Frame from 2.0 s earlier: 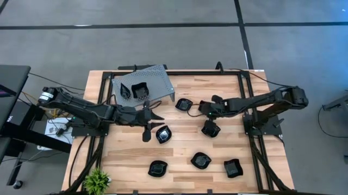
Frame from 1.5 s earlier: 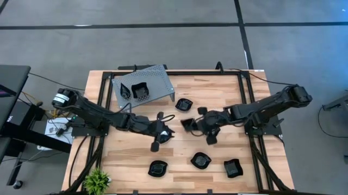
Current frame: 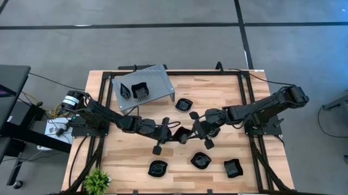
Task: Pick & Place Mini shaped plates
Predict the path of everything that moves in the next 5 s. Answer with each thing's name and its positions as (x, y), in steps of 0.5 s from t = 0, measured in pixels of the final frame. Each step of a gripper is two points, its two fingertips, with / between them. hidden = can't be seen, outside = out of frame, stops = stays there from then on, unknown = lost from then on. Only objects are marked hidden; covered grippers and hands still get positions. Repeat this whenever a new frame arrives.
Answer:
black square mini plate: (182, 135) (182, 134) (165, 96) (141, 87) stops
robot's left gripper: (177, 140)/(177, 141) (178, 141)/(178, 141) (165, 105)/(165, 105) (141, 92)/(141, 92) (142, 90)/(143, 91) (163, 103)/(164, 106) (173, 133)/(172, 136) stops
robot's right gripper: (187, 140)/(186, 138) (187, 134)/(186, 131) (207, 131)/(206, 127) (213, 120)/(212, 116) (210, 124)/(209, 120) (204, 125)/(203, 121) (203, 126)/(202, 122) (206, 143)/(204, 139) (225, 164)/(225, 161) (237, 178)/(238, 172) (237, 177)/(237, 172)

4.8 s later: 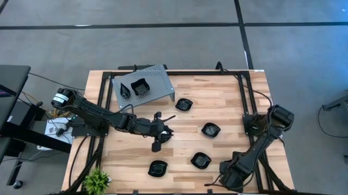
black square mini plate: hidden hidden (209, 162) (189, 151) (185, 145) (184, 143) (182, 137) (169, 117) (145, 88) (141, 84) (140, 85)
robot's left gripper: (173, 132)/(173, 135) (174, 132)/(174, 135) (177, 146)/(175, 150) (184, 151)/(181, 157) (184, 148)/(183, 151) (184, 147)/(184, 148) (183, 149)/(183, 149) (172, 126)/(172, 127) (147, 88)/(147, 88) (143, 86)/(144, 87) (145, 82)/(147, 86)
robot's right gripper: (238, 178)/(238, 172) (236, 175)/(236, 174) (212, 167)/(212, 167) (197, 156)/(197, 156) (193, 148)/(193, 147) (193, 147)/(192, 145) (199, 137)/(197, 134) (210, 135)/(209, 131) (211, 119)/(210, 115) stops

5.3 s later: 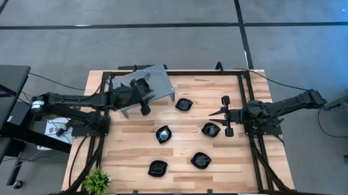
black leaf-shaped mini plate: (164, 134) (164, 134) (164, 134) (164, 134) (164, 134) (164, 133) (176, 136) (171, 89) (160, 77) (158, 80) (158, 81)
robot's left gripper: (154, 91)/(156, 95) (167, 128)/(167, 131) (168, 138)/(169, 141) (167, 139)/(169, 143) (167, 139)/(168, 142) (164, 139)/(165, 141) (177, 142)/(177, 142) (174, 96)/(174, 96) (163, 83)/(164, 83) (162, 84)/(162, 84) (167, 86)/(169, 89)

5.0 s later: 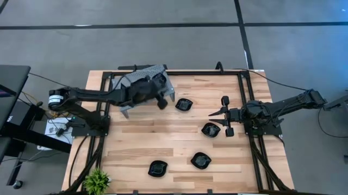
black leaf-shaped mini plate: (158, 168) (158, 168) (158, 168) (158, 168) (158, 167) (159, 164) (159, 138) (159, 107) (159, 76) (158, 79) (158, 81)
robot's left gripper: (167, 86)/(169, 89) (171, 149)/(171, 153) (161, 174)/(160, 179) (153, 173)/(153, 178) (154, 172)/(153, 177) (156, 171)/(156, 171) (169, 140)/(169, 140) (164, 85)/(164, 85) (162, 83)/(162, 83) (160, 85)/(160, 85) (167, 86)/(168, 88)

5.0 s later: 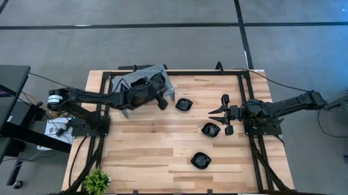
black leaf-shaped mini plate: (184, 105) (184, 105) (184, 105) (183, 104) (182, 106) (182, 108) (165, 84) (158, 78) (158, 80) stops
robot's left gripper: (167, 86)/(168, 88) (184, 121)/(185, 123) (183, 108)/(185, 113) (182, 107)/(183, 111) (183, 112)/(183, 112) (186, 117)/(186, 117) (167, 88)/(167, 88) (162, 81)/(162, 81) (161, 83)/(162, 83) (164, 86)/(166, 88) (184, 134)/(184, 136)

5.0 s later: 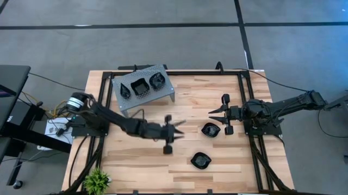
black leaf-shaped mini plate: (201, 160) (201, 160) (200, 159) (199, 156) (197, 146) (191, 118) (172, 82) (159, 79) (157, 80) stops
robot's left gripper: (184, 134)/(184, 136) (196, 158)/(194, 164) (195, 163)/(193, 167) (193, 161)/(192, 164) (195, 164)/(195, 164) (188, 126)/(188, 126) (171, 87)/(171, 87) (160, 85)/(161, 85) (158, 85)/(159, 86) (181, 104)/(181, 106) (194, 138)/(194, 142)

